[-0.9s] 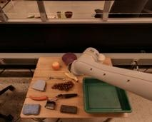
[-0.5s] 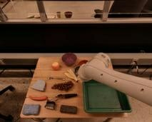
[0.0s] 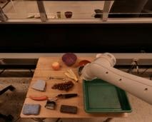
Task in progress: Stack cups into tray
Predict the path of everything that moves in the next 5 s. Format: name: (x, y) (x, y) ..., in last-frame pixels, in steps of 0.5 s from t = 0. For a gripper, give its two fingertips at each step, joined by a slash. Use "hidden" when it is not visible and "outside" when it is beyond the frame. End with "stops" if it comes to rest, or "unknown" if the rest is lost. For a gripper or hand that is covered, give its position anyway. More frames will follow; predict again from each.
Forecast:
blue cup with metal rim: (82, 73) (88, 77) (92, 80) (95, 82) (97, 82) (98, 84) (99, 85) (100, 85) (98, 94) (100, 98) (106, 101)
robot's right gripper: (80, 76)/(80, 75) (86, 80)/(86, 79) (90, 82)/(90, 80) (92, 83)/(93, 82) (94, 86)/(95, 82) (96, 87)/(96, 84) (96, 88)/(97, 83) (97, 91)/(99, 82) (97, 92)/(99, 84) (99, 91)/(100, 85) (99, 94)/(102, 83)

